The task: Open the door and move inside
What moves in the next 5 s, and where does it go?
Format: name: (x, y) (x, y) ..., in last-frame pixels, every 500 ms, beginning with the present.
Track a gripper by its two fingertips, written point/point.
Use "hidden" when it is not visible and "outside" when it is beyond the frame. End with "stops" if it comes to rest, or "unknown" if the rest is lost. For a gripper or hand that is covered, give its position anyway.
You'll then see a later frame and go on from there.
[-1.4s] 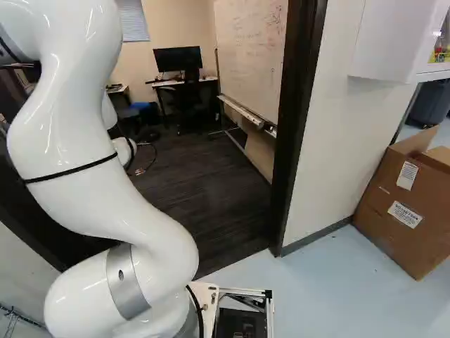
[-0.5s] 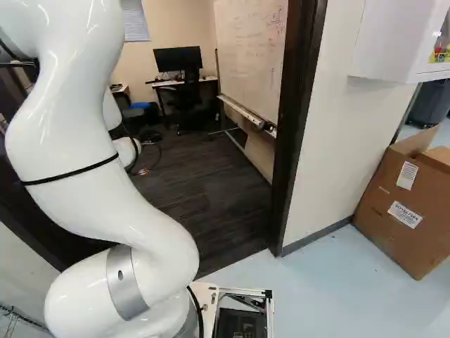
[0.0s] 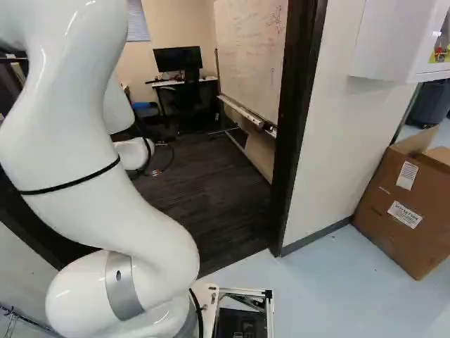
black two-finger gripper: (156, 111)/(173, 137) (174, 118)/(190, 145) (192, 125)/(207, 152) (210, 132)/(224, 160) (211, 134)/(226, 162) (213, 136)/(227, 163) stops

